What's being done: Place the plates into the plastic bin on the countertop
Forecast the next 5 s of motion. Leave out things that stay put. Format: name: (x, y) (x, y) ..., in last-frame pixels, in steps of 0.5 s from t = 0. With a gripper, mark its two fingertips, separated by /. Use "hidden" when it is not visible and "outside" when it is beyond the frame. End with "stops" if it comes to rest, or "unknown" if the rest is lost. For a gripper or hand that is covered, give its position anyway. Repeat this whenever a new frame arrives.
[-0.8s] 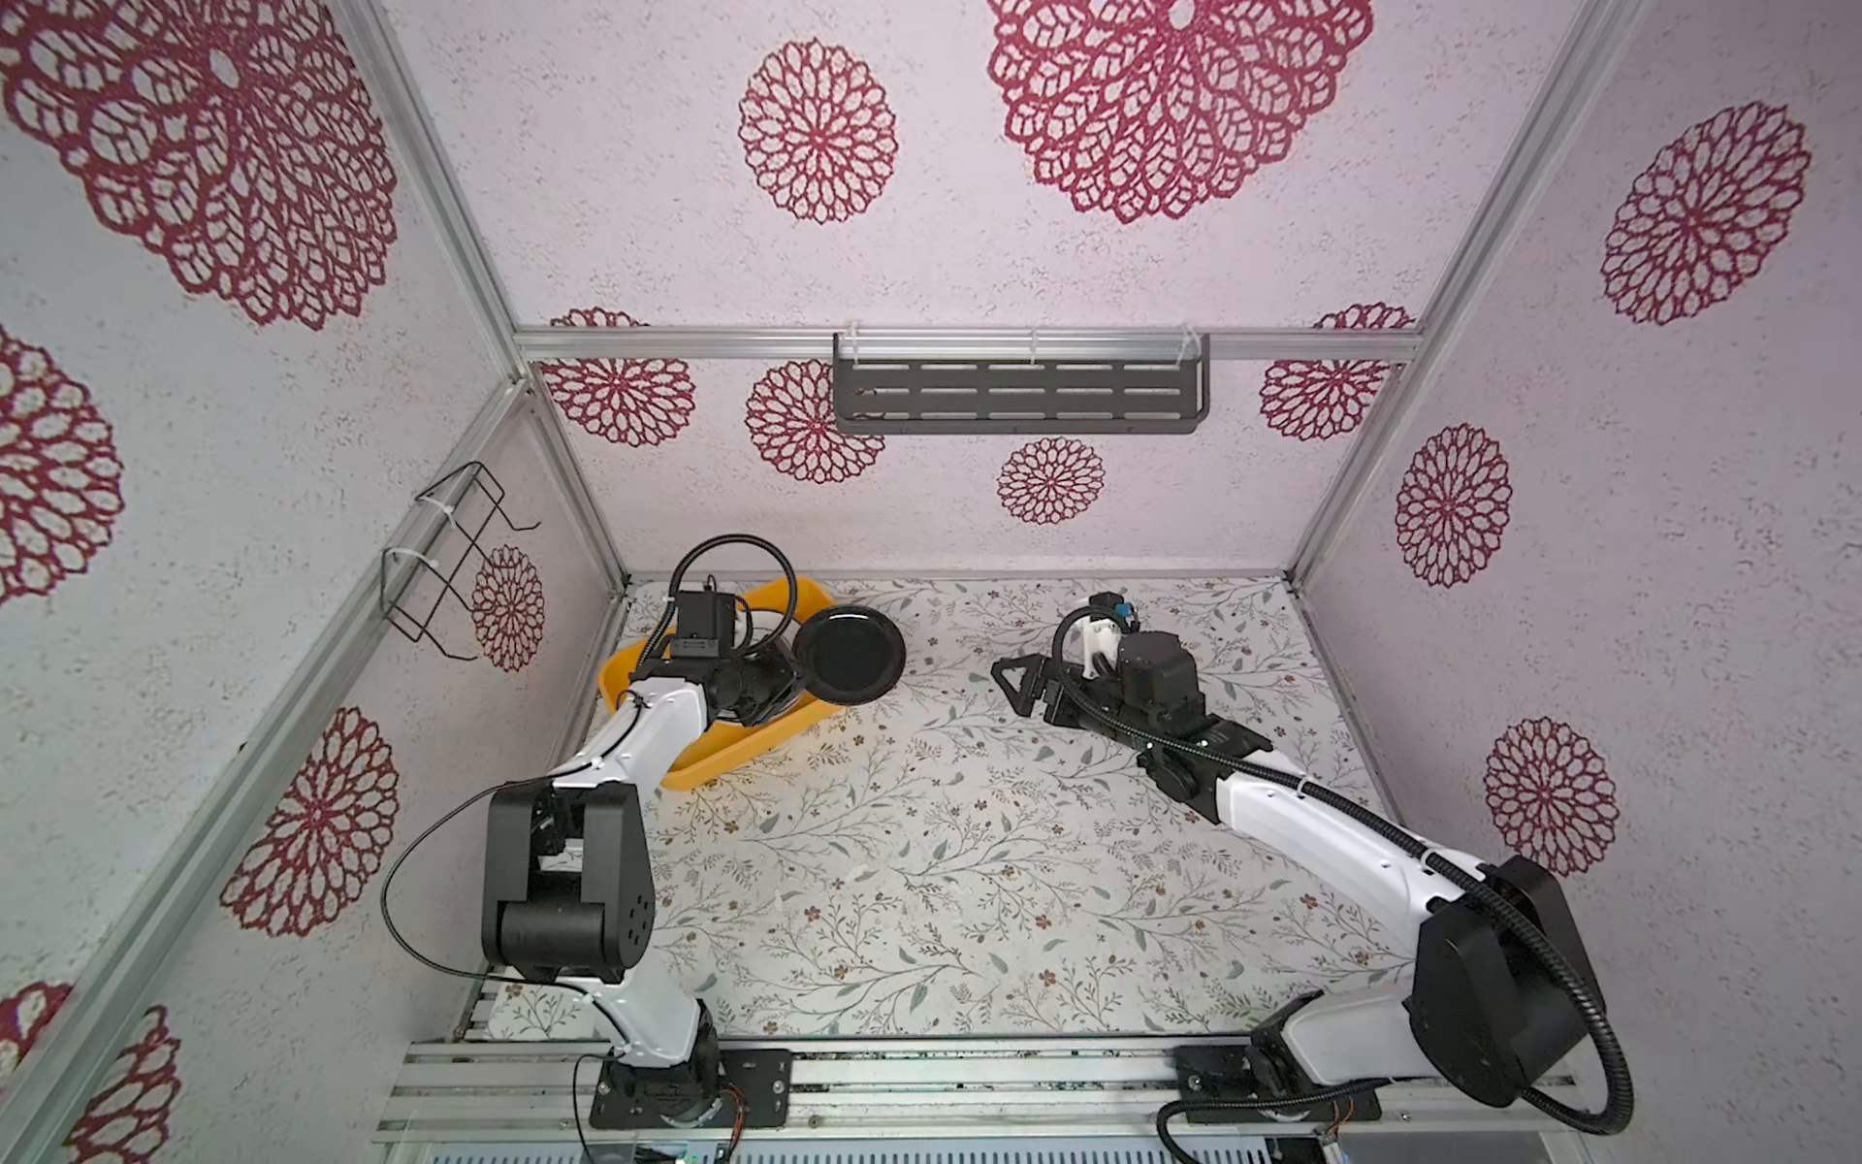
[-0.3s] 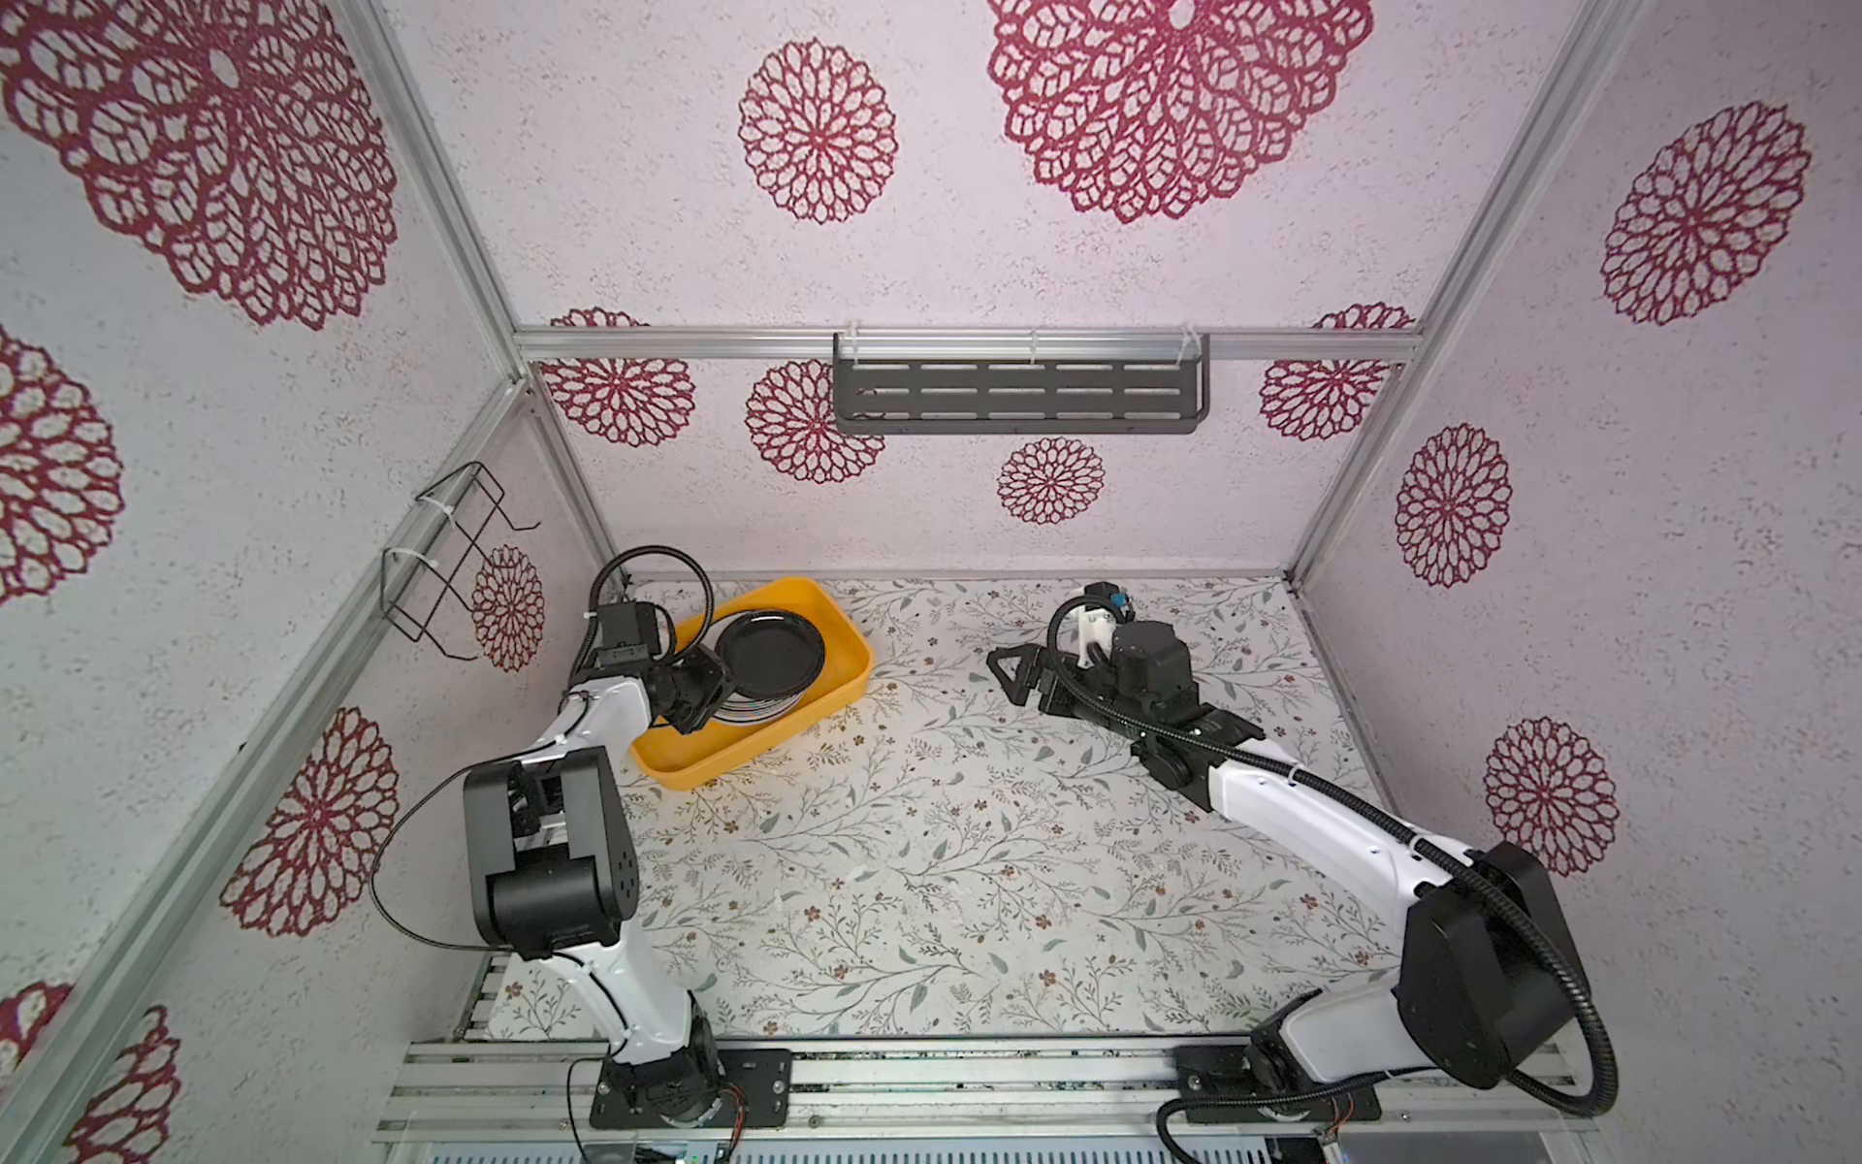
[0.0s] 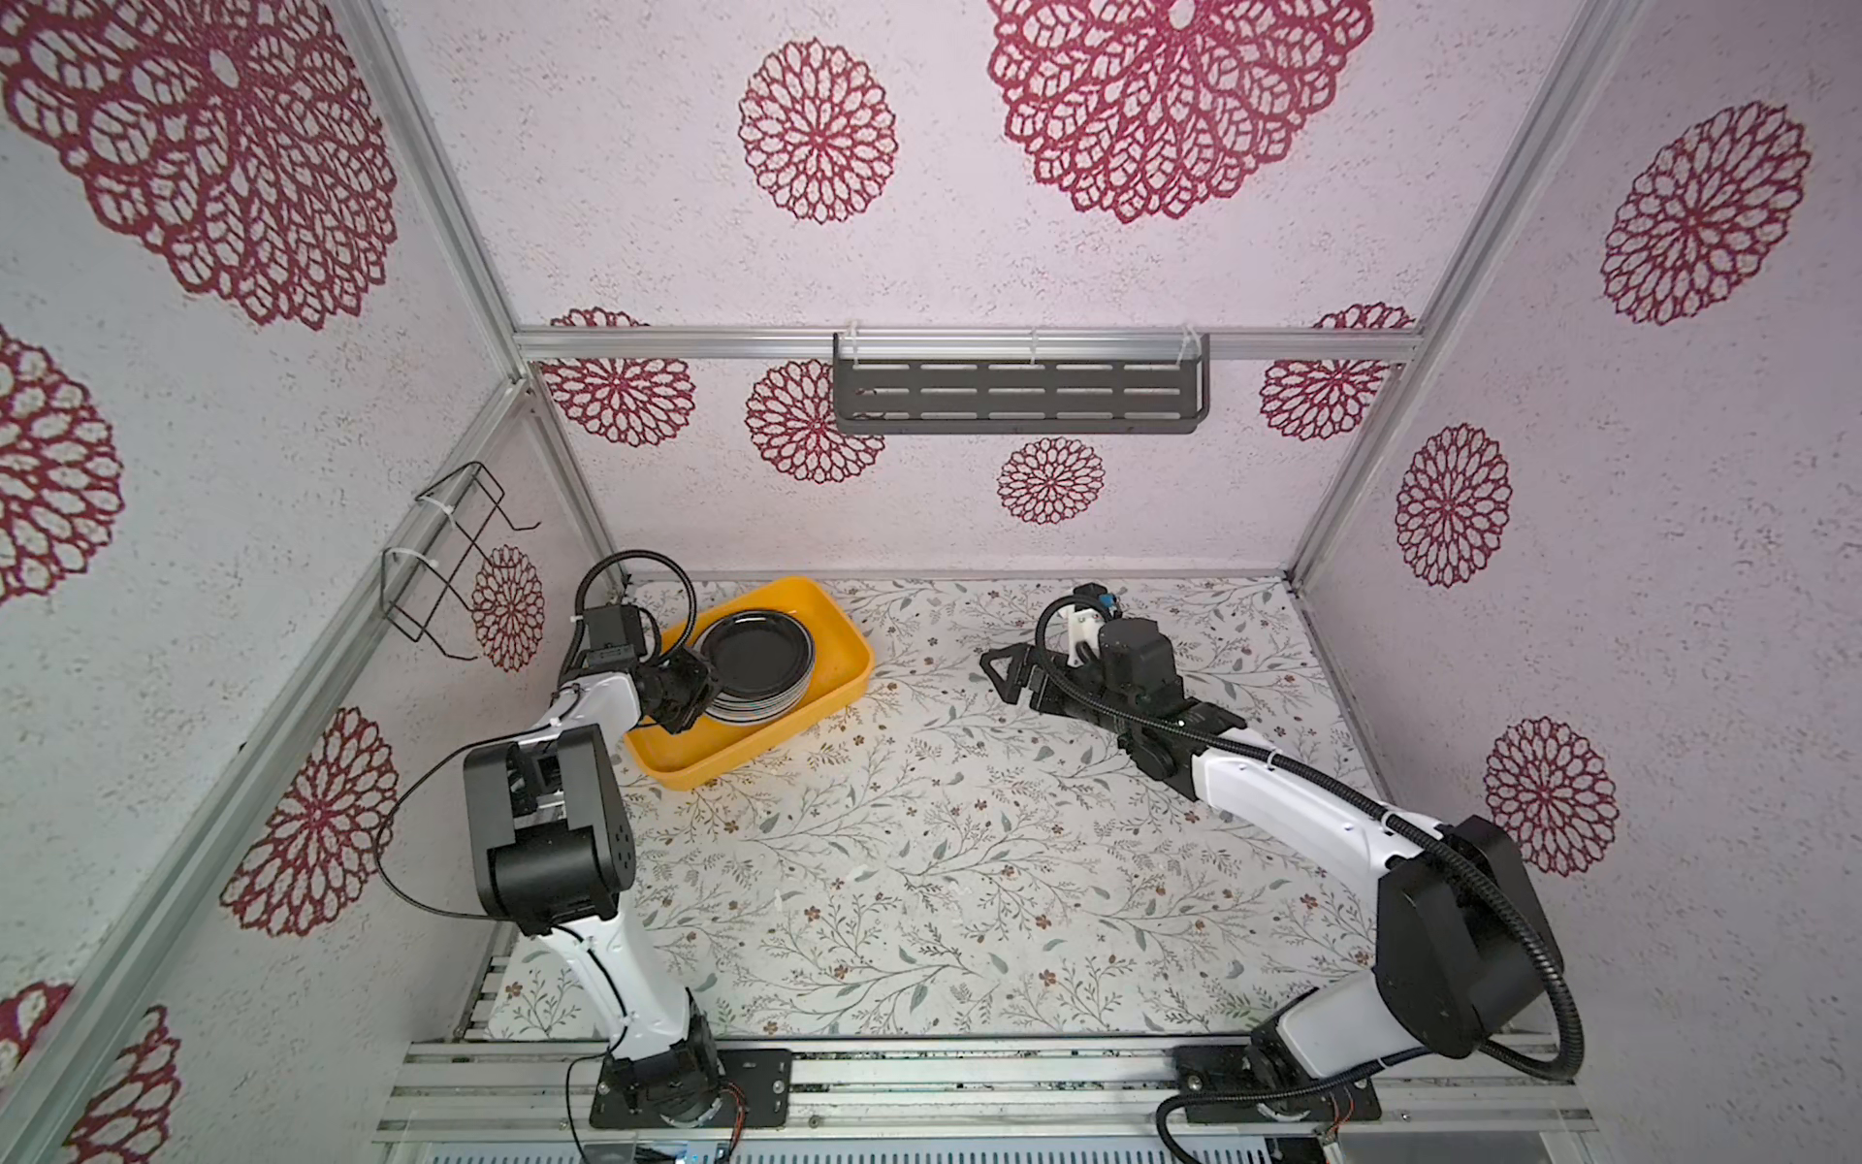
left gripper: (710, 672)/(713, 681) (710, 672)/(713, 681) (716, 666)/(719, 687) (713, 665)/(724, 693) (711, 664)/(730, 700) (701, 719)/(733, 754) (694, 748)/(728, 795) (706, 737)/(746, 780) (701, 712)/(734, 748) stops
right gripper: (981, 655)/(1007, 701) (978, 649)/(1004, 695) (978, 649)/(1004, 695) (1031, 668)/(1045, 716) (1085, 687)/(1087, 736) (1152, 727)/(1146, 771) (1227, 771)/(1217, 815) (1235, 764)/(1224, 805) (1224, 748)/(1210, 791) (1217, 742)/(1202, 787) (1210, 739)/(1195, 785)

